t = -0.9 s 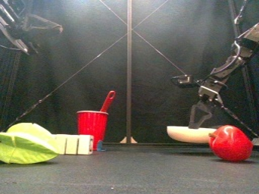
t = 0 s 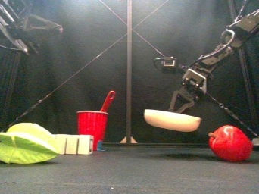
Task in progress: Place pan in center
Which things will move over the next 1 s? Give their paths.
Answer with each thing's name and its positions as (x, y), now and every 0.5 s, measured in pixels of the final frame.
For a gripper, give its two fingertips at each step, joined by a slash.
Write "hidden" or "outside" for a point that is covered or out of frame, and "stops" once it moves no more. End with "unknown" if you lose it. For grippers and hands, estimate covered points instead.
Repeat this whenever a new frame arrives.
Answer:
cream pan with gray handle: (172, 120) (162, 135) (155, 144)
robot's right gripper: (167, 114)/(167, 114) (153, 122)/(153, 123) (144, 133)/(144, 134)

